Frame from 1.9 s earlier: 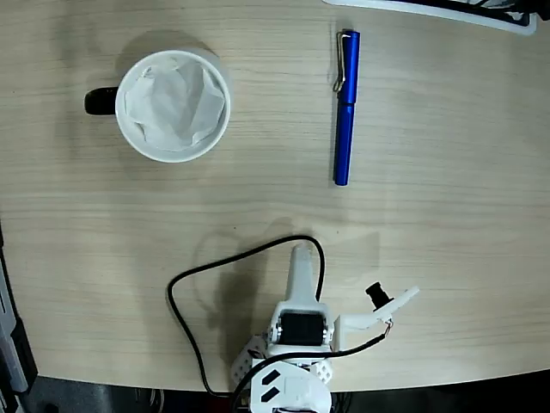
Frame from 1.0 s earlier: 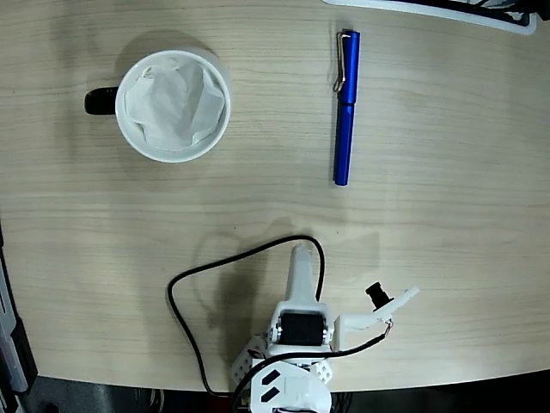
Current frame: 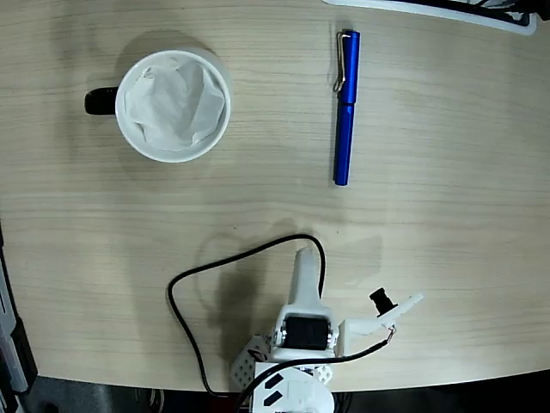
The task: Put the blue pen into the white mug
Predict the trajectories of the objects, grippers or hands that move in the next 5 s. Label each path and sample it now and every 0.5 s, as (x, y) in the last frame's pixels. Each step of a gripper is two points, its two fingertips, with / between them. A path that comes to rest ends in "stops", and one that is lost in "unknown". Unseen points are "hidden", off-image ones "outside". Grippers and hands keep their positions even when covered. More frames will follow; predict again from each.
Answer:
gripper: (304, 248)/(304, 248) (319, 257)/(319, 257) (396, 239)/(396, 239) (419, 122)/(419, 122) (372, 82)/(370, 81) (371, 75)/(339, 68) (367, 76)/(332, 68) (367, 80)/(339, 73) (359, 78)/(346, 75) (359, 78)/(348, 76) (361, 65)/(349, 62)

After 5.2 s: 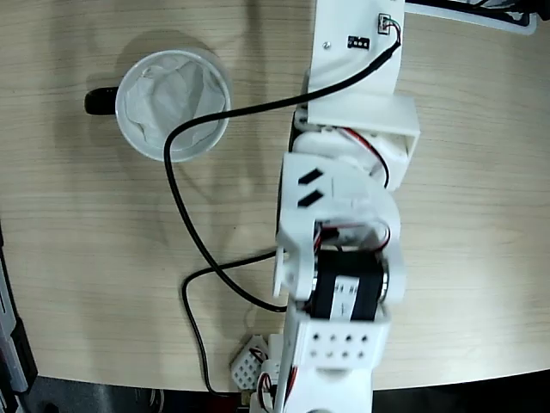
blue pen: hidden hidden (205, 97) (152, 100) (154, 102) (149, 100) (162, 77) stops
gripper: (352, 59)/(338, 57) (311, 46)/(292, 46) (195, 77)/(176, 81) (157, 101)/(140, 106) (171, 92)/(156, 96) (155, 96)/(139, 102) (151, 96)/(111, 111) (200, 144)/(199, 145) (337, 167)/(337, 167) (321, 224)/(321, 224) (302, 251)/(302, 251)

